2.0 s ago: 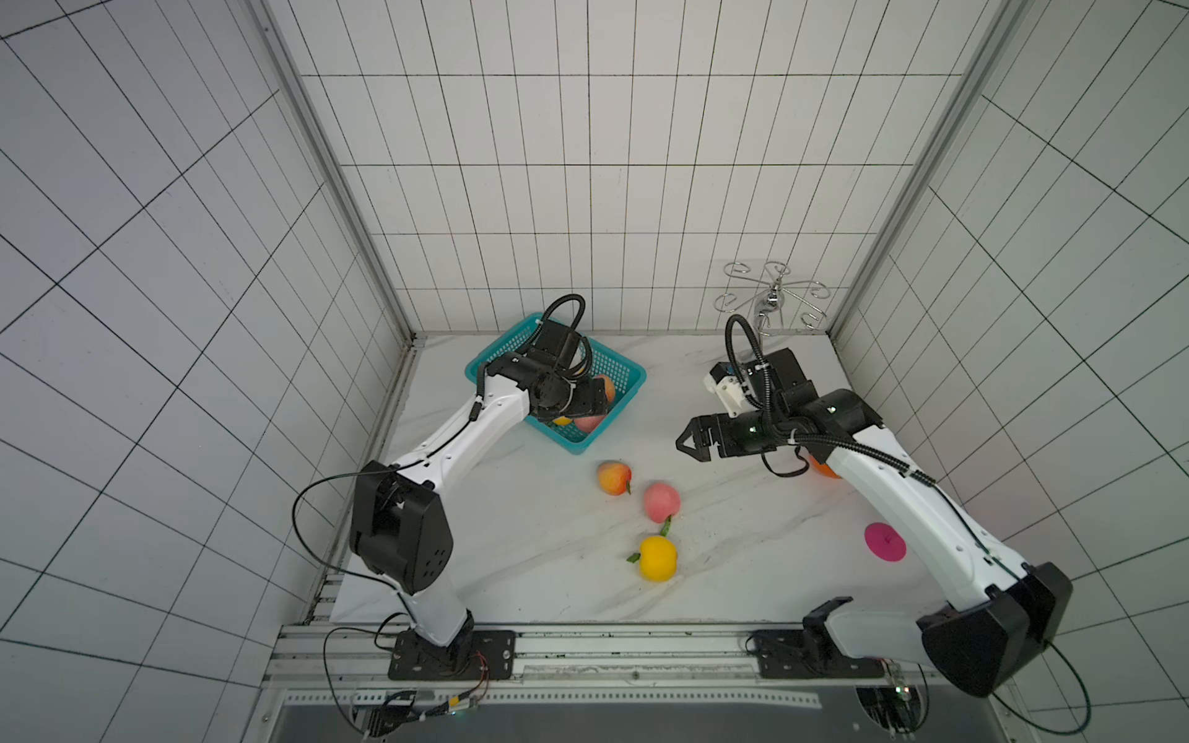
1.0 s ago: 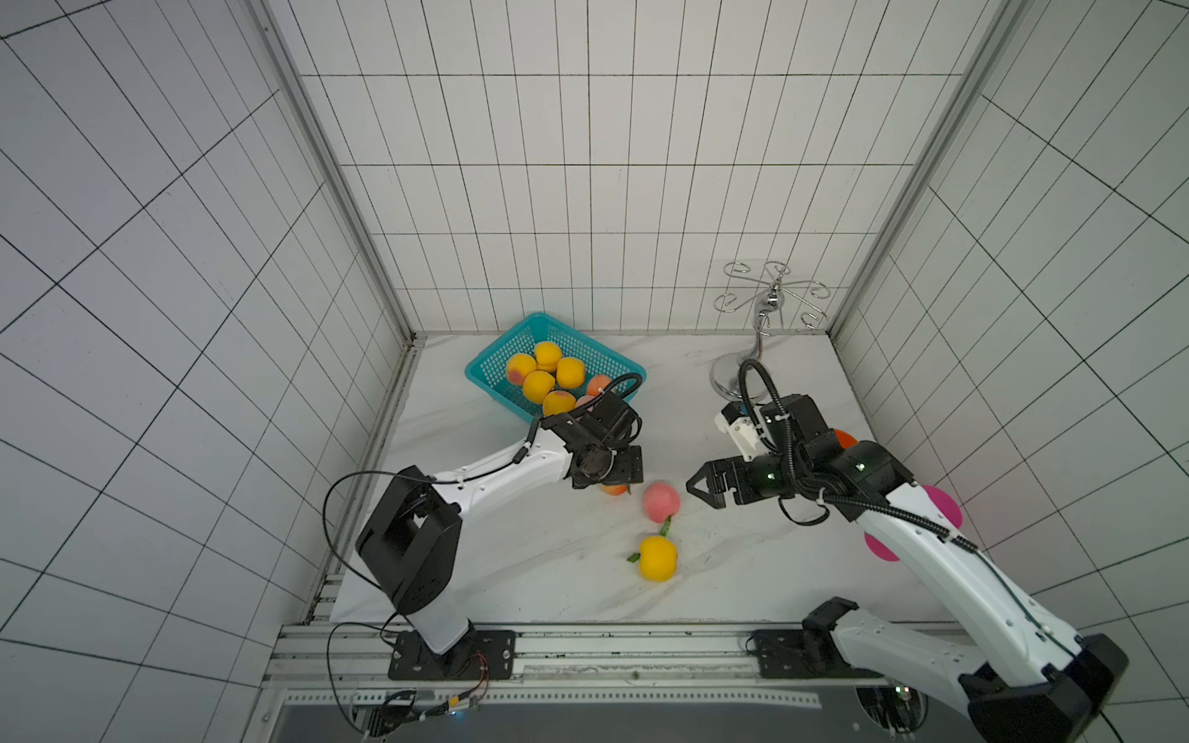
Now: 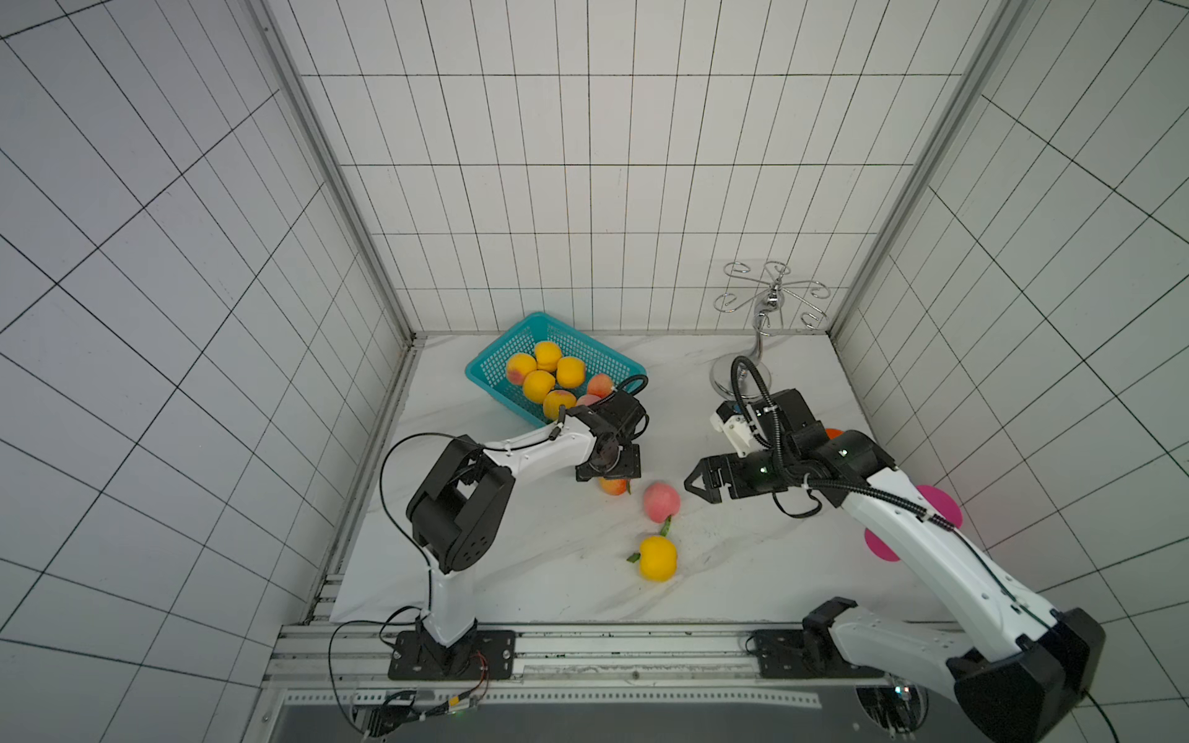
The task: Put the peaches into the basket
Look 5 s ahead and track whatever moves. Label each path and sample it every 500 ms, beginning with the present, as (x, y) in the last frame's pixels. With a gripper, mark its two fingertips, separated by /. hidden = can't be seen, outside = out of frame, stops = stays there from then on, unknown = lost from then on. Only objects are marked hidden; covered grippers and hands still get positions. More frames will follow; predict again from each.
orange peach: (615, 477) (617, 478) (624, 466) (630, 453) (607, 411) (577, 393) (546, 376) (523, 368) (515, 373) stops
robot's left gripper: (595, 474)/(632, 471) (603, 476)/(633, 474) (607, 478)/(637, 476) (615, 448)/(646, 445) (592, 406)/(622, 401) (549, 372)/(577, 364) (526, 358)/(554, 350) (508, 366)/(534, 357) (500, 370)/(526, 363) stops
robot's right gripper: (686, 485)/(726, 478) (689, 483)/(729, 476) (691, 482)/(730, 475) (693, 481)/(732, 473) (686, 457)/(725, 448) (678, 436)/(719, 428) (669, 425)/(710, 418) (660, 411)/(700, 404) stops

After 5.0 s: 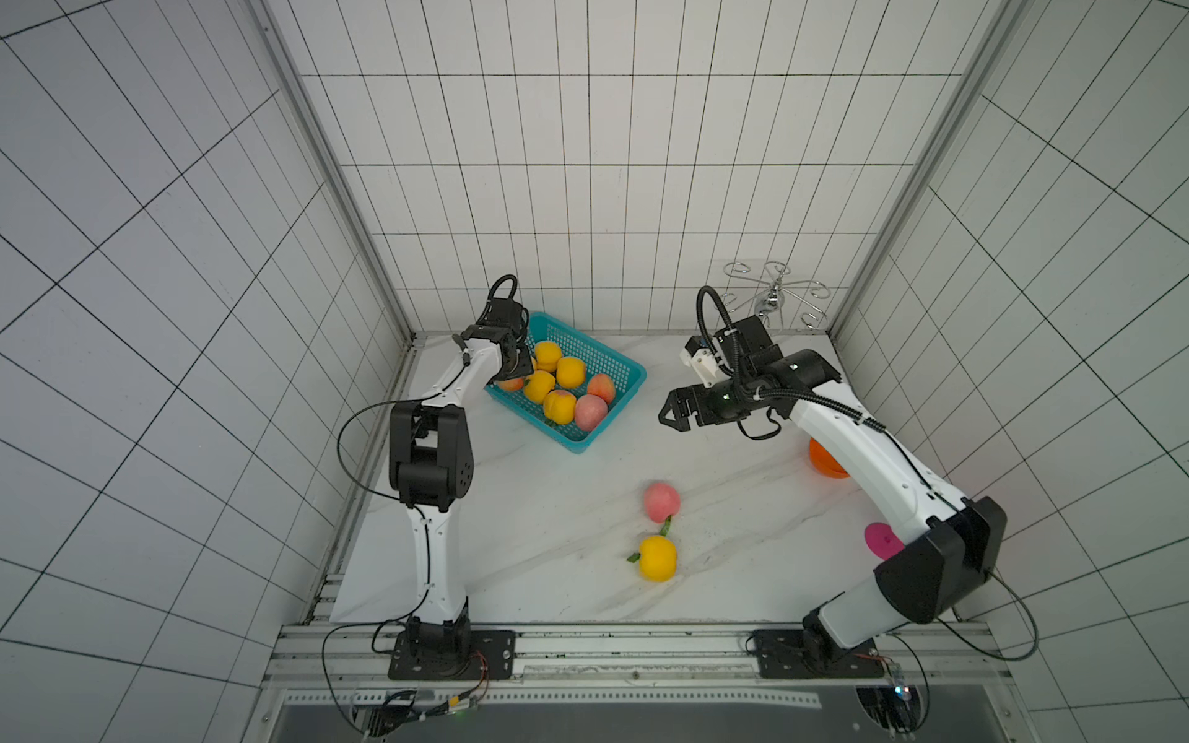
yellow peach with leaf: (656, 559) (656, 559) (656, 559) (656, 559) (656, 559) (657, 559) (660, 559) (663, 557) (661, 548) (652, 503) (657, 476)
robot's left gripper: (495, 374)/(523, 368) (493, 375)/(524, 368) (500, 380)/(537, 373) (529, 433)/(571, 427) (531, 493)/(573, 482) (532, 509)/(574, 494) (533, 513)/(575, 498) (537, 509)/(579, 494) (541, 502)/(583, 487) (573, 470)/(613, 450) (617, 447)/(645, 427)
robot's right gripper: (661, 418)/(702, 411) (661, 418)/(702, 411) (665, 423)/(706, 416) (664, 474)/(704, 464) (660, 525)/(700, 509) (651, 549)/(689, 535) (637, 558)/(675, 544) (642, 563)/(675, 550) (648, 554)/(672, 542) (639, 513)/(662, 495) (643, 479)/(667, 461)

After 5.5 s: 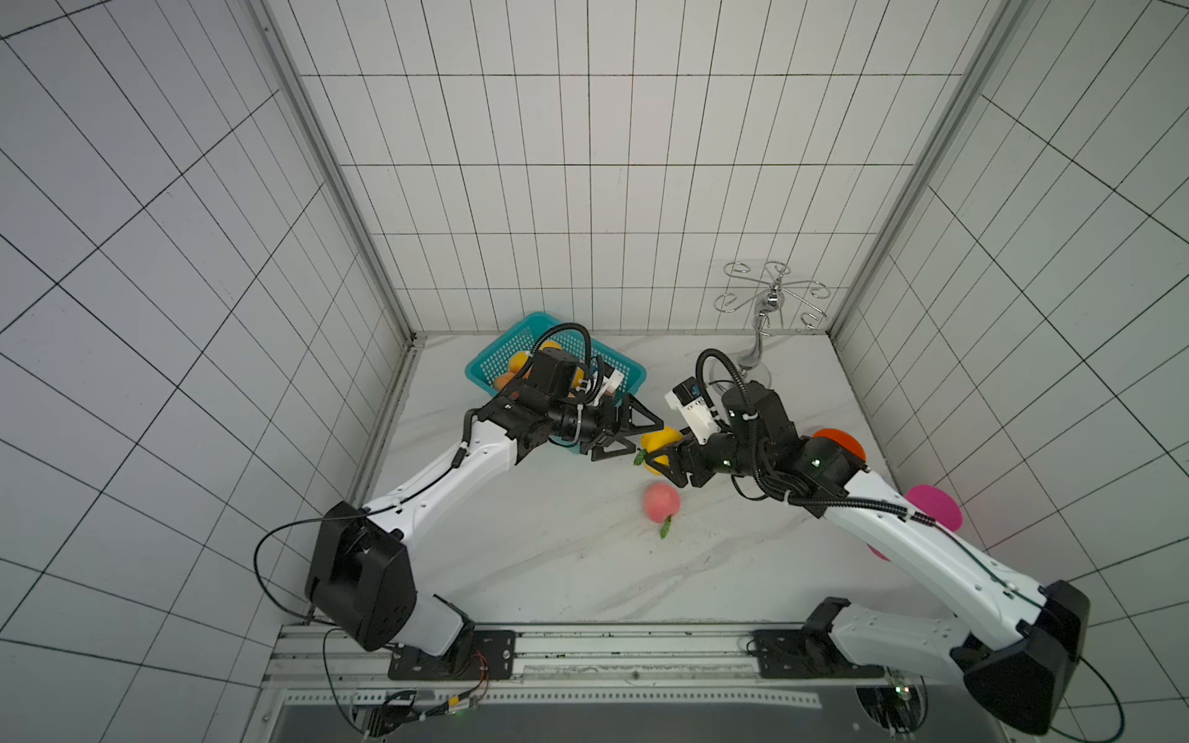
yellow peach with leaf: (661, 450) (660, 442) (660, 438) (632, 414) (591, 391) (570, 397) (567, 403) (576, 416) stops
robot's left gripper: (636, 446)/(662, 425) (655, 449)/(677, 431) (656, 442)/(674, 428) (627, 415)/(647, 401) (578, 392)/(605, 382) (556, 399)/(586, 394) (558, 404)/(588, 400) (564, 413)/(594, 413) stops
robot's right gripper: (648, 457)/(671, 439) (649, 448)/(672, 430) (645, 446)/(673, 425) (647, 440)/(682, 418) (652, 437)/(690, 419) (655, 443)/(693, 429) stops

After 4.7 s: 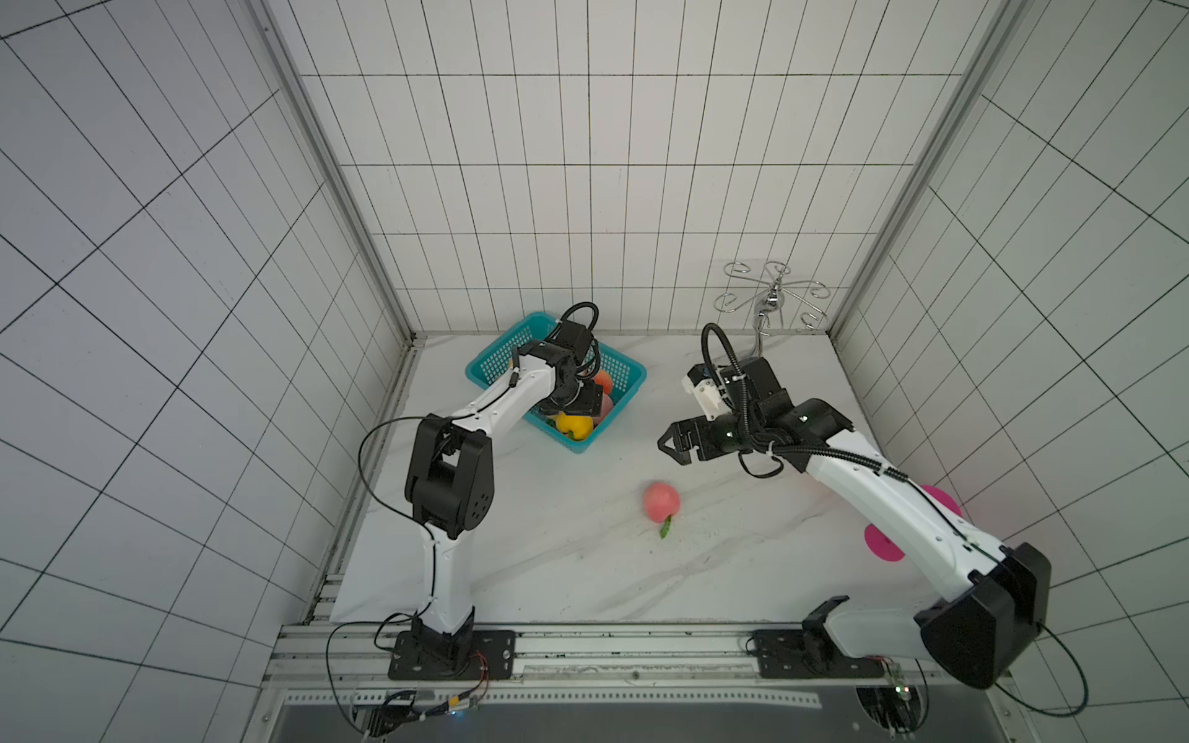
pink peach with leaf: (661, 502) (661, 502) (661, 502) (661, 502) (661, 502) (661, 502) (661, 502) (661, 494) (662, 476) (662, 464) (660, 454)
robot's left gripper: (562, 411)/(597, 412) (558, 410)/(599, 411) (553, 404)/(596, 406) (557, 427)/(602, 426) (568, 460)/(612, 453) (571, 466)/(614, 456) (572, 465)/(615, 455) (576, 465)/(618, 454) (600, 454)/(638, 438) (623, 451)/(657, 432) (639, 450)/(670, 433)
robot's right gripper: (660, 444)/(699, 434) (660, 444)/(699, 434) (659, 448)/(698, 438) (655, 463)/(693, 454) (652, 484)/(689, 478) (648, 500)/(684, 493) (645, 508)/(677, 502) (648, 506)/(674, 500) (653, 483)/(677, 469) (650, 470)/(674, 453) (650, 462)/(674, 444)

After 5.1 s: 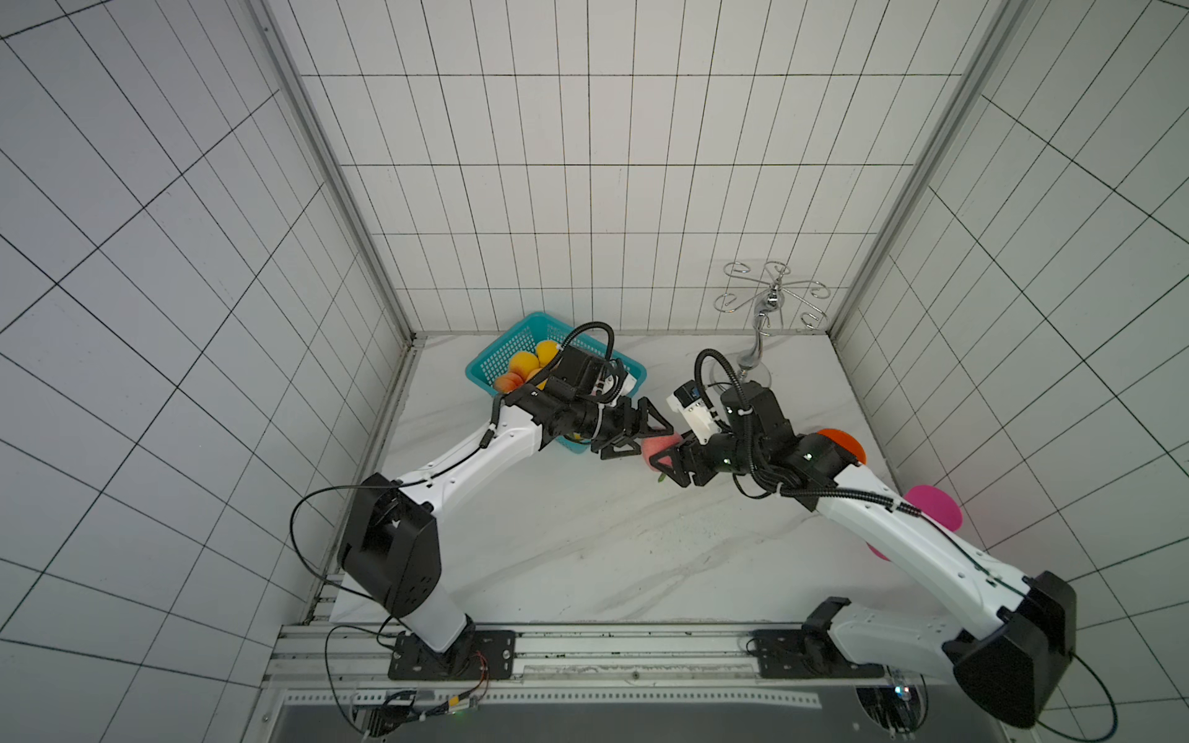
pink peach with leaf: (660, 451) (660, 450) (660, 448) (660, 446) (635, 424) (604, 396) (555, 372) (533, 375) (533, 382) stops
robot's left gripper: (643, 449)/(672, 432) (651, 447)/(676, 431) (654, 455)/(676, 440) (655, 453)/(675, 440) (628, 430)/(649, 419) (596, 403)/(618, 391) (536, 373)/(561, 361) (523, 383)/(549, 375) (524, 384)/(551, 380) (529, 389)/(556, 388) (524, 393)/(552, 392)
robot's right gripper: (651, 460)/(675, 443) (651, 455)/(675, 438) (651, 454)/(675, 437) (649, 454)/(677, 435) (647, 444)/(683, 422) (654, 435)/(692, 416) (666, 435)/(707, 421) stops

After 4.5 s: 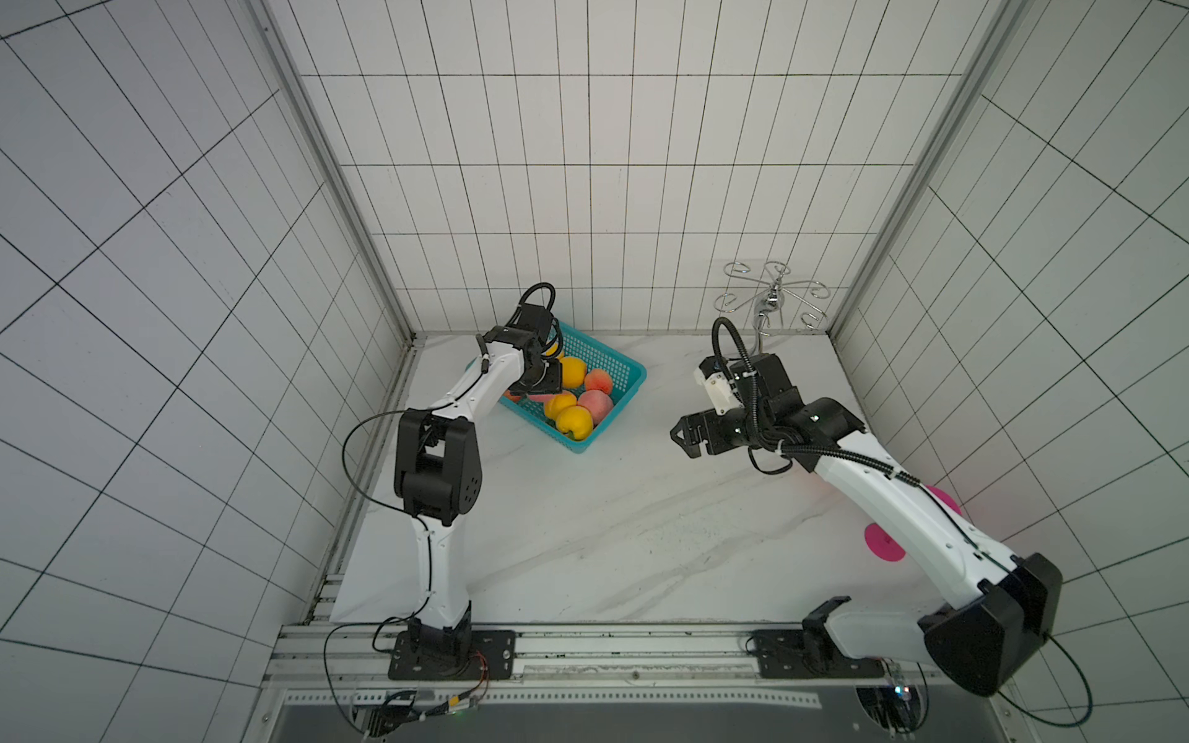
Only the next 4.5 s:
robot's left gripper: (529, 389)/(556, 388) (524, 393)/(552, 392) (523, 393)/(554, 392) (519, 384)/(559, 384) (498, 391)/(546, 383) (465, 432)/(512, 419) (455, 421)/(500, 408) (429, 438)/(473, 421) (440, 429)/(483, 417) (440, 431)/(483, 418)
robot's right gripper: (673, 434)/(715, 422) (673, 433)/(715, 422) (674, 433)/(716, 421) (678, 433)/(720, 422) (710, 417)/(758, 411) (739, 439)/(789, 435) (754, 431)/(801, 432) stops

